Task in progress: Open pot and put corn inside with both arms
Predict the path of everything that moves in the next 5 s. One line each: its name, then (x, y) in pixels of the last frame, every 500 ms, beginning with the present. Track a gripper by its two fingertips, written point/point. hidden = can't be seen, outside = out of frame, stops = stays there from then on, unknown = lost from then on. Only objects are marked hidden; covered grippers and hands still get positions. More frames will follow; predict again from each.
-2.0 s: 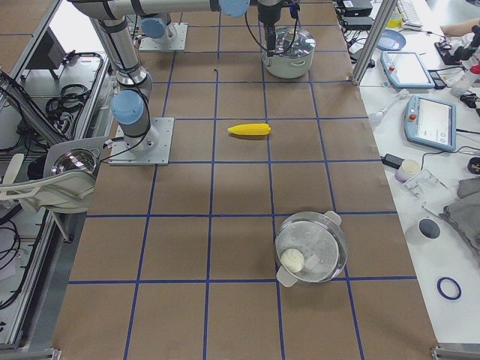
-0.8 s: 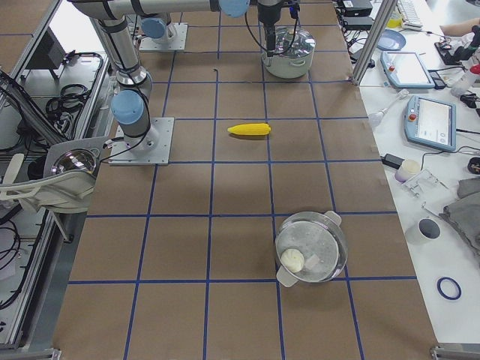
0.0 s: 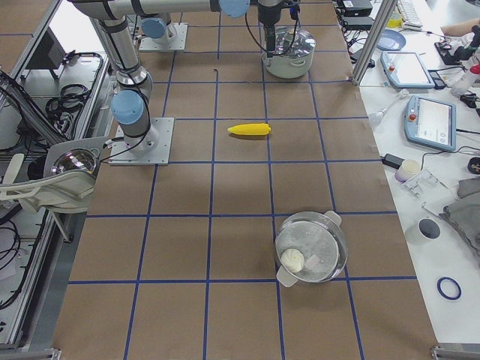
robot's left gripper: outside outside outside outside outside outside (285, 10)/(289, 19) (292, 24)/(297, 34) (291, 29)/(294, 39) (291, 31)/(294, 38) (295, 23)/(297, 28)
robot's right gripper: (268, 42)/(270, 57) (266, 53)/(267, 67) (266, 58)/(267, 73) (267, 56)/(268, 70) (270, 53)/(271, 69) (274, 65)/(274, 80) (272, 97)/(272, 112) (265, 116)/(265, 131) (259, 123)/(259, 137) (257, 124)/(258, 138) (261, 127)/(261, 134)

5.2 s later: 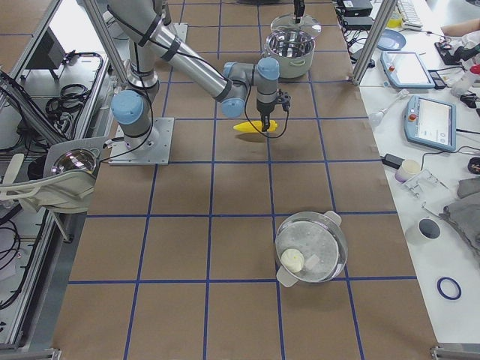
yellow corn cob: (256, 127) (273, 89) (284, 60) (290, 39) (291, 37) (290, 46) (289, 52) stops
glass pot lid: (295, 27) hidden hidden (262, 24) stops
robot's left gripper: (296, 14)/(298, 19) (289, 1)/(289, 6) (277, 7)/(276, 11) (267, 12)/(266, 17) (265, 15)/(264, 19) (267, 11)/(266, 19) outside/(268, 5) outside outside outside outside
robot's right gripper: (266, 122)/(267, 127) (283, 85)/(285, 90) (294, 51)/(296, 56) (300, 35)/(301, 40) (299, 32)/(299, 37) (296, 31)/(296, 39) (292, 27)/(293, 40) (293, 33)/(297, 46) (280, 42)/(284, 57) (263, 44)/(267, 59) (260, 46)/(265, 61)

